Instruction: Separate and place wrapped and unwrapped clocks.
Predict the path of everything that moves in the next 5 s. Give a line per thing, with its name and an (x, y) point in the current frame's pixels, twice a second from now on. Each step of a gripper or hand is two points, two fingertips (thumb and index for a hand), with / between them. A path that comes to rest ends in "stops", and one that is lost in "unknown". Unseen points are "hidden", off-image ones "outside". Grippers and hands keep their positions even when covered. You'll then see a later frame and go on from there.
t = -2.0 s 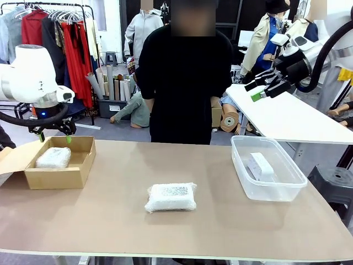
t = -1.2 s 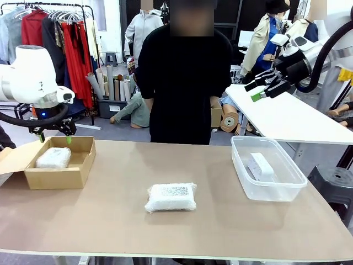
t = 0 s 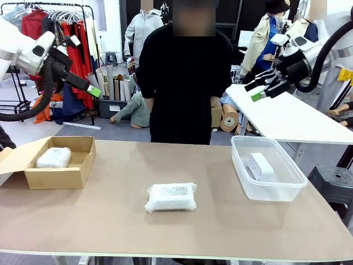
human hand: outside outside outside outside outside outside (155, 131)/(154, 138) (170, 127)/(171, 139) (171, 145)/(173, 160) (169, 149)/(172, 165) (171, 147)/(174, 162)
robot's left gripper: (99, 95)/(94, 93) (97, 95)/(99, 89) (97, 99)/(100, 93) (85, 118)/(97, 106) (89, 105)/(94, 94) stops

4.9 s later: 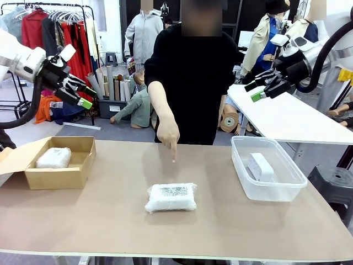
robot's left gripper: (90, 106)/(95, 95) (90, 106)/(95, 95) (92, 109)/(100, 99) (116, 114)/(125, 104) (135, 136)/(144, 124) (143, 150)/(151, 139) (142, 149)/(151, 138) (168, 169)/(169, 157) (175, 184)/(176, 168) (177, 187)/(176, 170) (178, 193)/(176, 177)

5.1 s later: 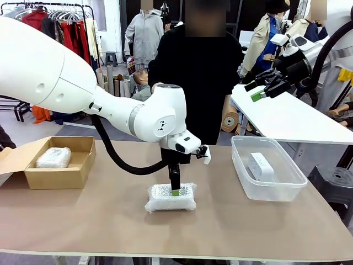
bubble-wrapped clock: (171, 197) (171, 197) (171, 197) (171, 197) (171, 197) (171, 197) (171, 198) (172, 193) (170, 167) (167, 132) (166, 114)
robot's left gripper: (176, 194)/(175, 178) (174, 197)/(172, 181) (174, 198)/(172, 182) (174, 200)/(172, 184) (173, 204)/(172, 188) (173, 205)/(171, 190) (172, 204)/(171, 192) (173, 200)/(173, 187) (171, 178)/(172, 166) (165, 137)/(169, 126) (163, 107)/(168, 98)

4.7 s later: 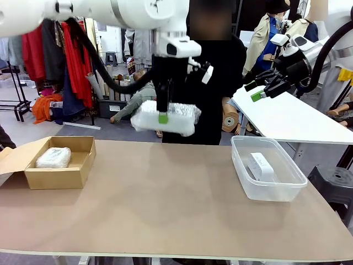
bubble-wrapped clock: (165, 118) (166, 112) (166, 106) (166, 105) (166, 105) (164, 105) (144, 94) (110, 92) (73, 101) (66, 105) (65, 107)
robot's left gripper: (164, 121)/(168, 112) (164, 107)/(168, 97) (164, 108)/(168, 98) (164, 108)/(168, 98) (164, 108)/(168, 98) (164, 108)/(168, 98) (151, 97)/(150, 87) (111, 89)/(98, 79) (87, 100)/(67, 92) (82, 106)/(60, 98) (82, 106)/(60, 98)

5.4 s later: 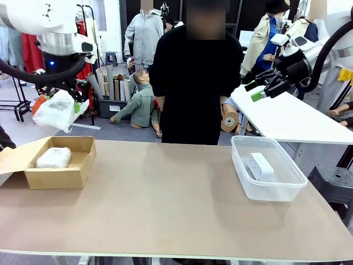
bubble-wrapped clock: (60, 111) (61, 127) (58, 134) (63, 133) (68, 133) (74, 135) (77, 143) (74, 149) (73, 154) stops
robot's left gripper: (77, 110)/(54, 104) (76, 125)/(53, 124) (71, 133)/(50, 131) (80, 131)/(61, 129) (81, 132)/(62, 129) (87, 133)/(68, 132) (88, 142)/(70, 141) (85, 148)/(67, 147) (85, 153)/(67, 153) stops

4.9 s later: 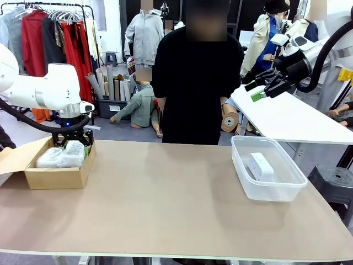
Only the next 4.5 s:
robot's left gripper: (85, 154)/(66, 154) (86, 151)/(64, 151) (85, 145)/(62, 145) (85, 145)/(62, 145) (85, 145)/(63, 145) (92, 144)/(71, 145) (99, 135)/(83, 135) (100, 122)/(98, 120) (96, 111)/(103, 101) (96, 112)/(103, 102)

